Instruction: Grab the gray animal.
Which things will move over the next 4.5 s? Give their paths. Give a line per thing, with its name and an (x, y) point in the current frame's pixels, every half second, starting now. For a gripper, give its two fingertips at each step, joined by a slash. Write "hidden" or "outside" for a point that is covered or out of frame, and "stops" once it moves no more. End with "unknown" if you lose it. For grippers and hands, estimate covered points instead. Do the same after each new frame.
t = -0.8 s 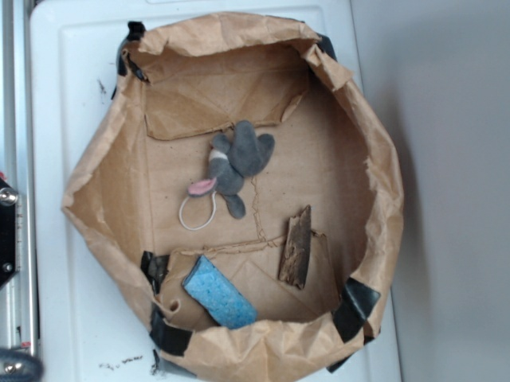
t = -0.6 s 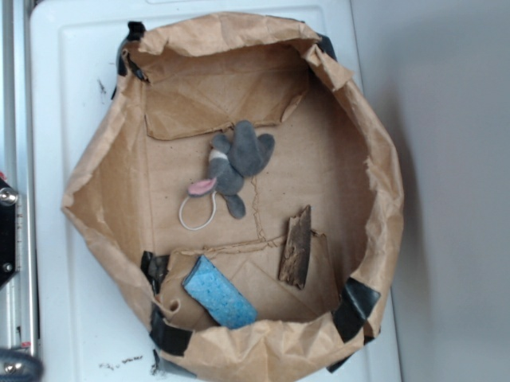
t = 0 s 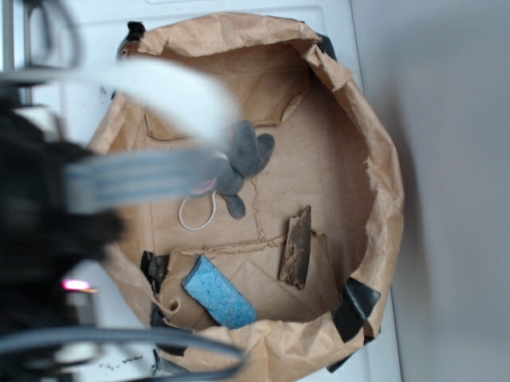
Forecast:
gray plush animal: (233, 167) (233, 167) (233, 167) (233, 167) (233, 167) (233, 167) (233, 167) (234, 168) (232, 167) (221, 165)
black robot gripper: outside (222, 175)/(234, 259) (223, 176)/(235, 260) (230, 177)/(242, 261) (230, 167)/(242, 245) (227, 156)/(239, 224) (224, 144)/(237, 204) (227, 144)/(239, 193) (228, 152)/(238, 185) (219, 156)/(227, 178)

